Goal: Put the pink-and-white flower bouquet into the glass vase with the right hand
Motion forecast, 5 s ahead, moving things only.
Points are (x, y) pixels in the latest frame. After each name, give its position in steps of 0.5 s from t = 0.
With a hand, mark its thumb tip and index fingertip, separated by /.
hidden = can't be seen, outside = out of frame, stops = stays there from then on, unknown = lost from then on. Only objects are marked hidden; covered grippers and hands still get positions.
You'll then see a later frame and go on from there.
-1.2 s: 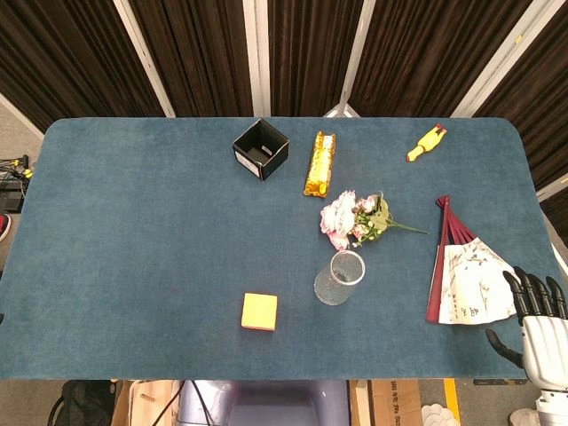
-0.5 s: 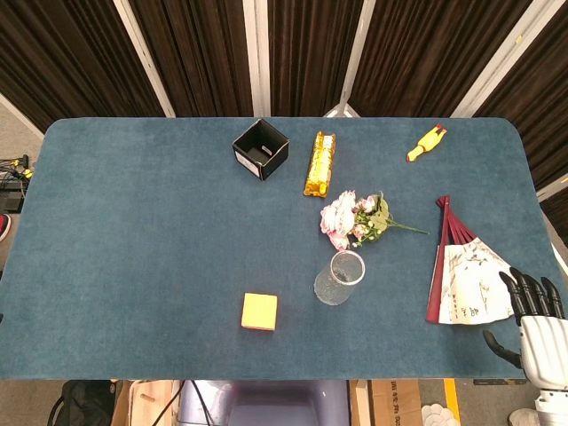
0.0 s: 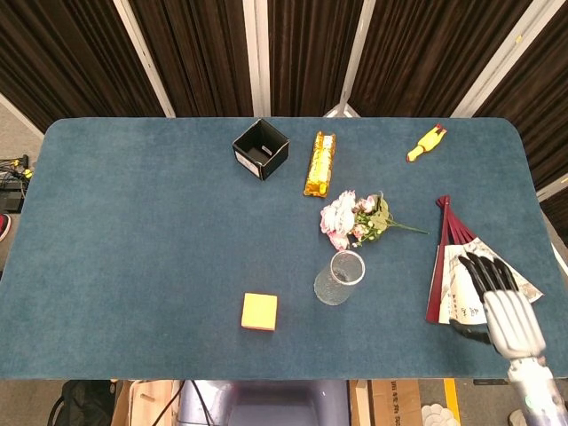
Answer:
pink-and-white flower bouquet: (359, 219) (359, 219) (359, 219) (358, 220) (356, 222) (355, 217) (367, 184) (371, 157) (359, 159) (347, 164) (337, 163)
right robot hand: (450, 320)/(460, 256) (416, 269)/(418, 207) (379, 250)/(377, 194) (359, 243)/(358, 191) (348, 241)/(346, 194) (349, 231)/(349, 190) (365, 196)/(371, 152) (373, 171)/(386, 117) (360, 170)/(377, 111) (345, 171)/(365, 115) (335, 168)/(356, 120)

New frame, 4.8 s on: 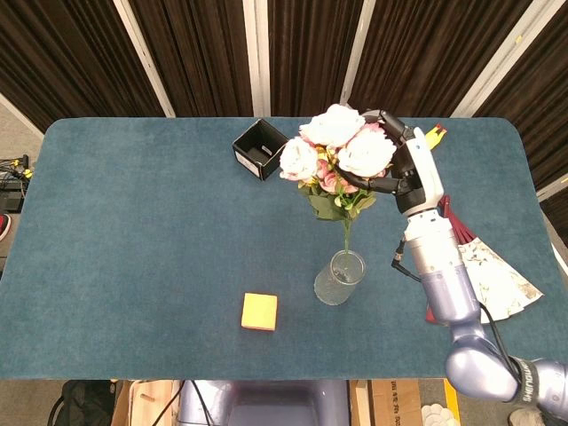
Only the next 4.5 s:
pink-and-white flower bouquet: (339, 161) (335, 168) (337, 176) (344, 188) (352, 203) (353, 226) (353, 244) (343, 249) stops
right robot hand: (337, 167)/(359, 116) (332, 170)/(351, 125) (335, 176)/(354, 135) (343, 189)/(361, 150) (351, 206)/(368, 167) (357, 236)/(371, 192) (363, 265)/(353, 207) (380, 284)/(371, 211) (423, 295)/(424, 223) (456, 299)/(464, 232)

